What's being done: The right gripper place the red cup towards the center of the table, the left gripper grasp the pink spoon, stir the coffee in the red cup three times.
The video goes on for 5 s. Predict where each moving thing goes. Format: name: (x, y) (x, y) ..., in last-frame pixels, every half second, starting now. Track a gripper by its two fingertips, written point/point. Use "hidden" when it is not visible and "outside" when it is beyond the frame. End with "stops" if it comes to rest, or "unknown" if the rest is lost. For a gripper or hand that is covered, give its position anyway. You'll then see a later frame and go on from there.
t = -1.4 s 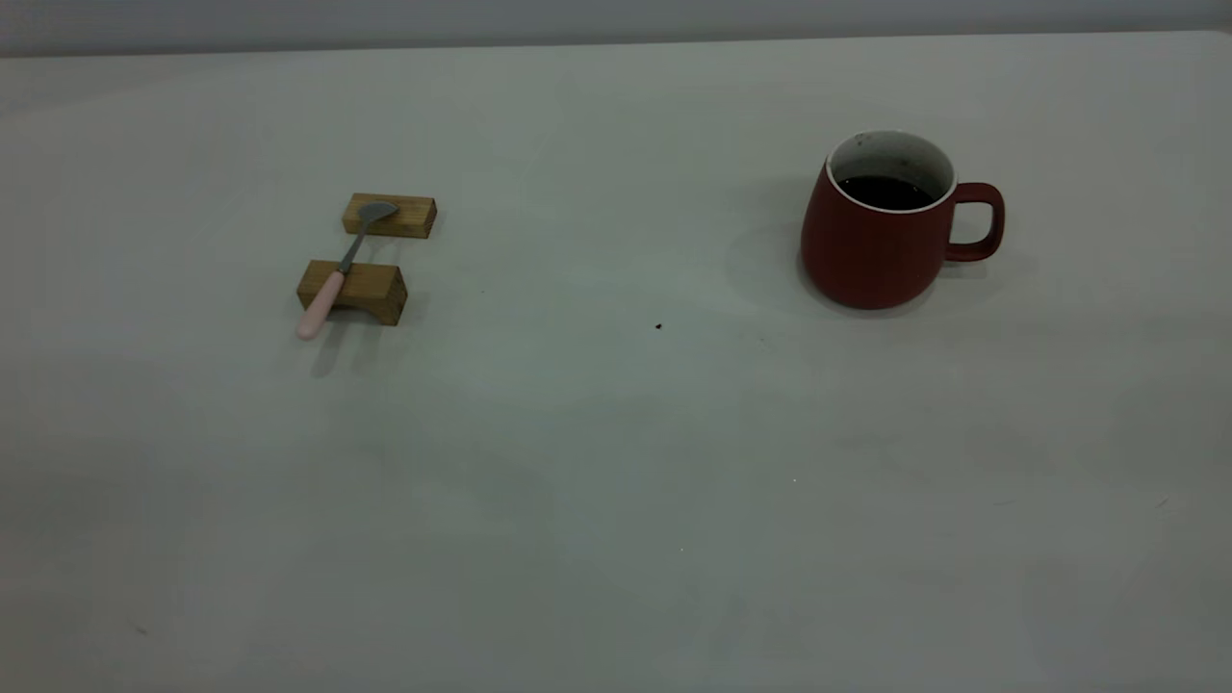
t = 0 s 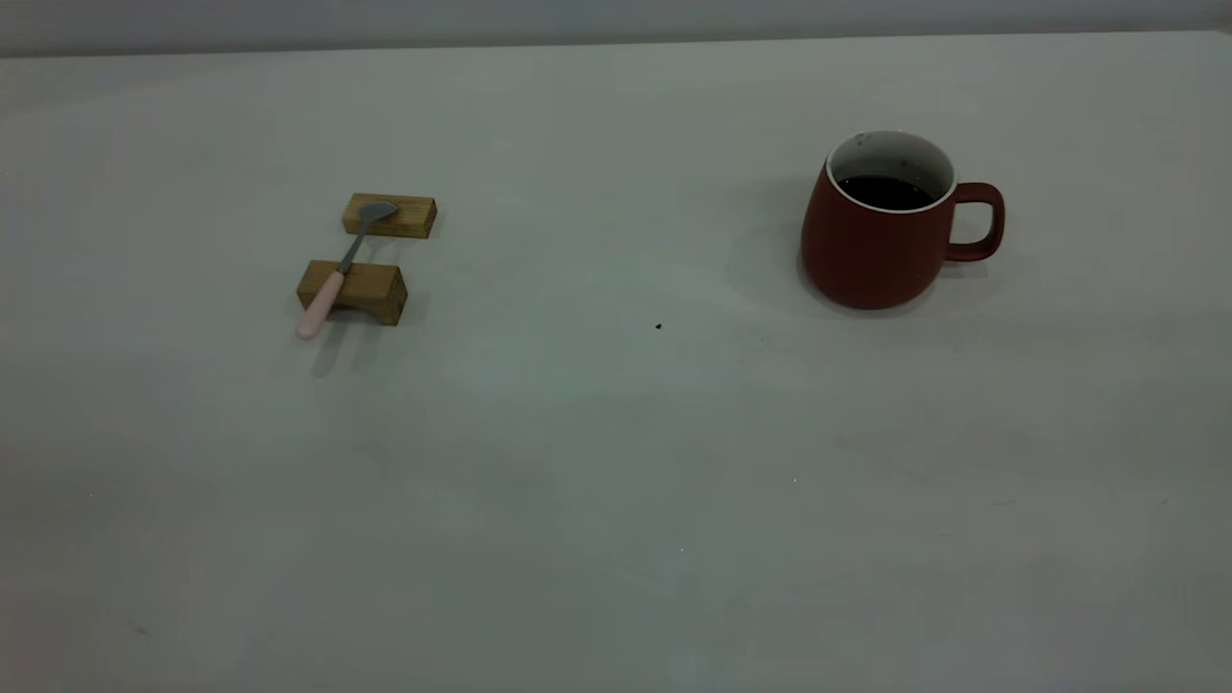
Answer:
red cup: (893, 219) (893, 219) (893, 219) (893, 219) (893, 219) (893, 219) (892, 219) (876, 219) (762, 234) (657, 250) (643, 252)
robot's right gripper: outside outside outside outside outside (1081, 196)/(1108, 132) (1028, 223)/(1043, 158) (953, 242)/(960, 174) (815, 264)/(824, 193) (701, 279)/(721, 207) (711, 238)/(739, 170)

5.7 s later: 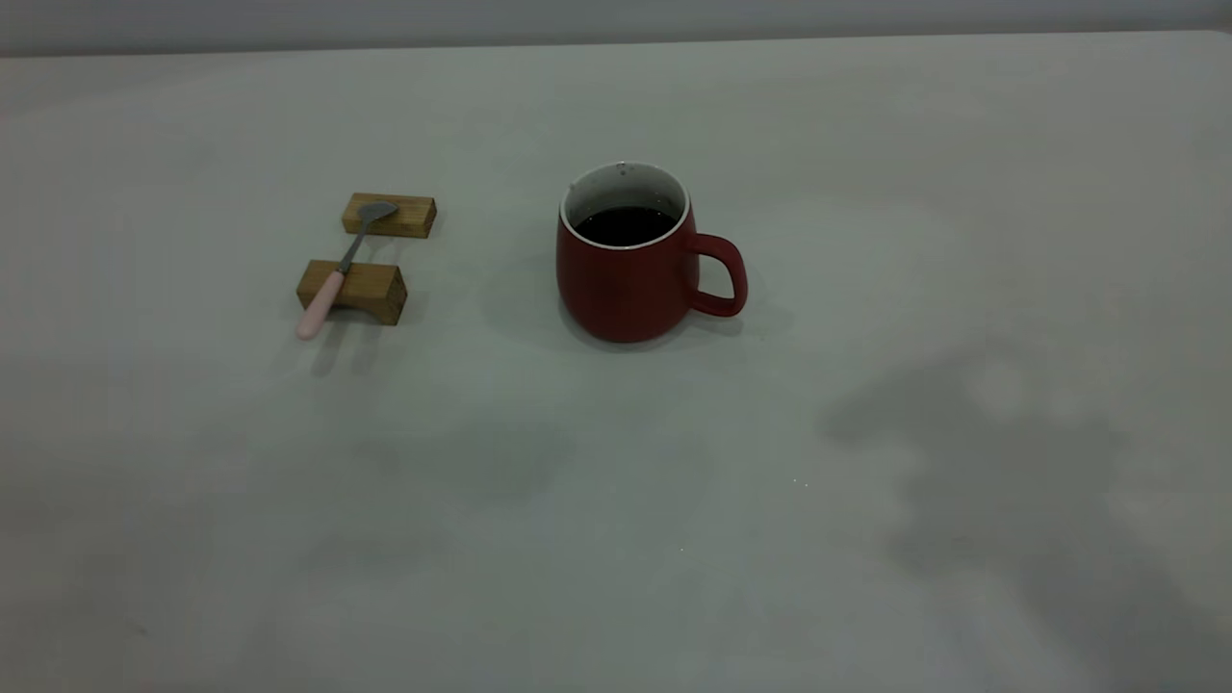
robot's left gripper: outside outside outside outside outside outside outside outside (20, 175)/(143, 173) (187, 278)/(287, 282) (255, 321)/(343, 327)

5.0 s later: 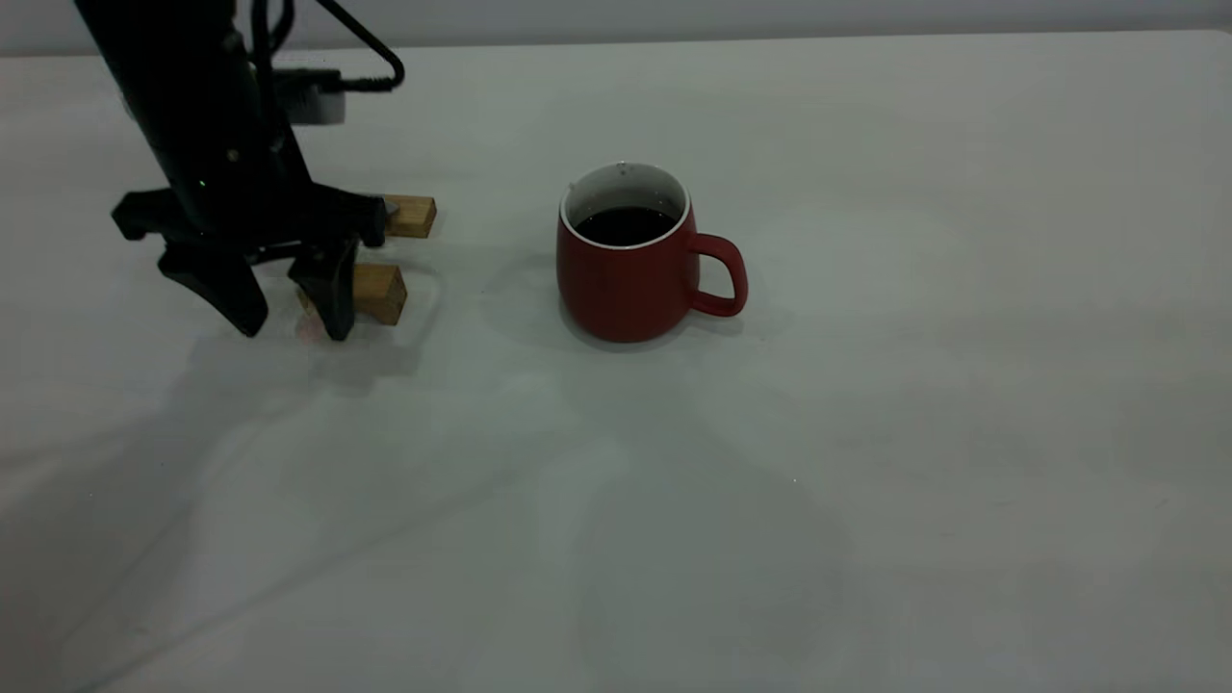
pink-handled spoon: (345, 270) (345, 270) (339, 258) hidden (590, 31) (636, 91) (654, 136) (672, 178) (678, 154) (661, 192) (650, 181)
robot's left gripper: (258, 325)/(345, 331) (301, 322)/(343, 325) (300, 258)/(324, 259) outside outside (691, 42)/(696, 31) (696, 101)/(701, 86) (700, 135)/(704, 125) (710, 107)/(712, 94) (668, 158)/(672, 146) (705, 131)/(709, 118)

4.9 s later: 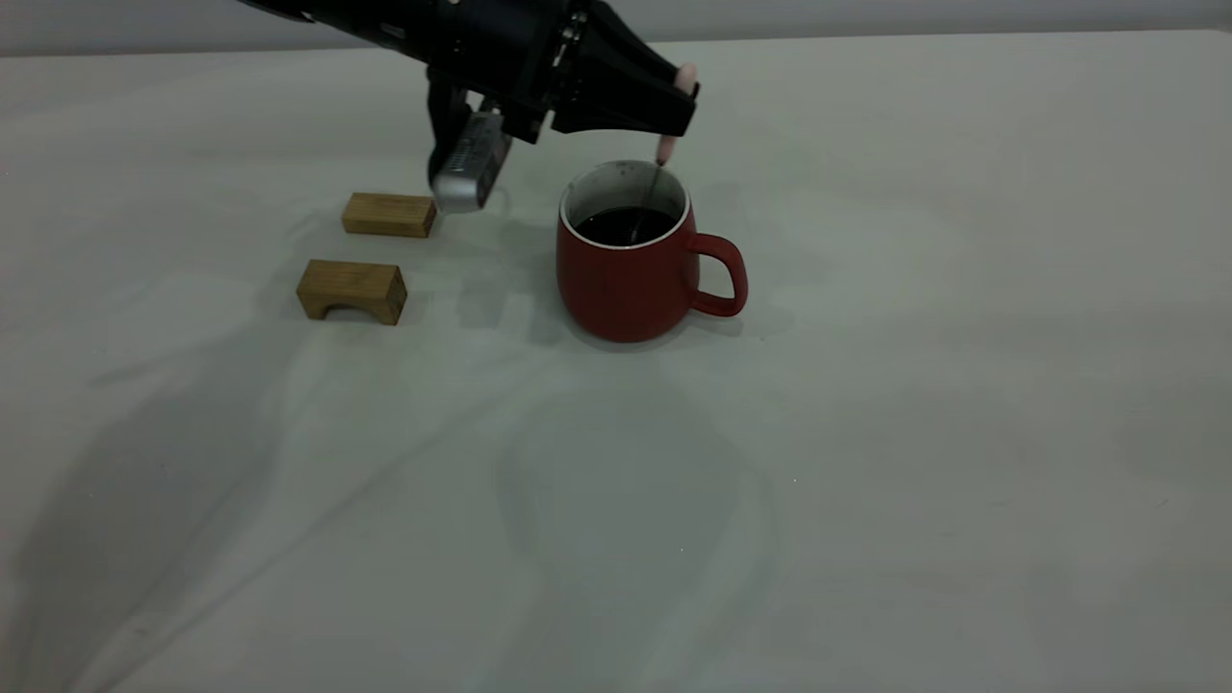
pink-handled spoon: (656, 169) (632, 216) (636, 191) (652, 197) stops
robot's left gripper: (691, 125)/(694, 112) (664, 180)/(670, 167) (677, 149)/(682, 135) (671, 141)/(684, 111) (537, 4)/outside outside outside outside outside outside outside

